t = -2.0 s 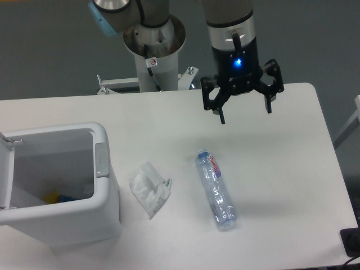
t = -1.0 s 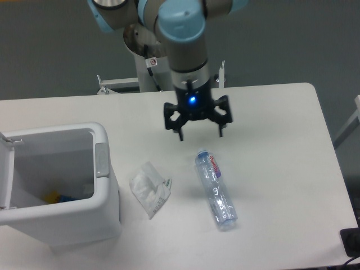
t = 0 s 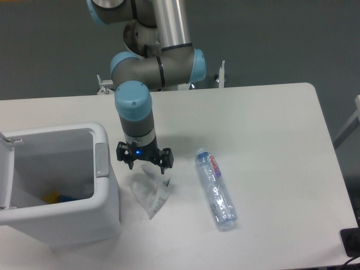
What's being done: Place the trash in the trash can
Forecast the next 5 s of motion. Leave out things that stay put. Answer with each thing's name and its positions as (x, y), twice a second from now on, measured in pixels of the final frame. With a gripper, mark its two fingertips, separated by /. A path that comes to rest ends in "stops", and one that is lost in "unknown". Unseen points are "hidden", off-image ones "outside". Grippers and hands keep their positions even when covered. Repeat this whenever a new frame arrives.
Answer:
crumpled white plastic wrapper: (150, 190) (154, 191) (166, 194) (177, 197) (120, 185) (64, 172) (58, 177) (72, 190) stops
gripper: (162, 171)/(133, 167) (157, 170)/(155, 169) (172, 170)/(172, 170) (200, 171)/(200, 171) (170, 128)/(170, 128) (77, 131)/(77, 131) (59, 144)/(39, 138) (102, 136)/(52, 129) (226, 158)/(191, 168) (248, 198)/(216, 205) (246, 207)/(216, 214)

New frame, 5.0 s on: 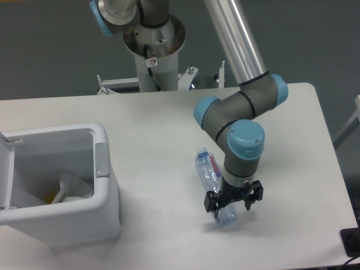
clear plastic water bottle: (216, 190) (216, 190) (219, 188) (219, 187) (221, 186) (226, 183) (195, 181) (154, 179) (105, 178) (43, 181) (68, 193)
gripper: (246, 207)/(216, 214) (241, 206)/(212, 213) (237, 208)/(217, 212) (237, 207)/(217, 212) (236, 207)/(217, 211) (244, 205)/(224, 210) (244, 209)/(219, 216) (209, 203)/(170, 205) (96, 207)/(55, 202) (43, 213)/(7, 205) (64, 194)/(7, 183)

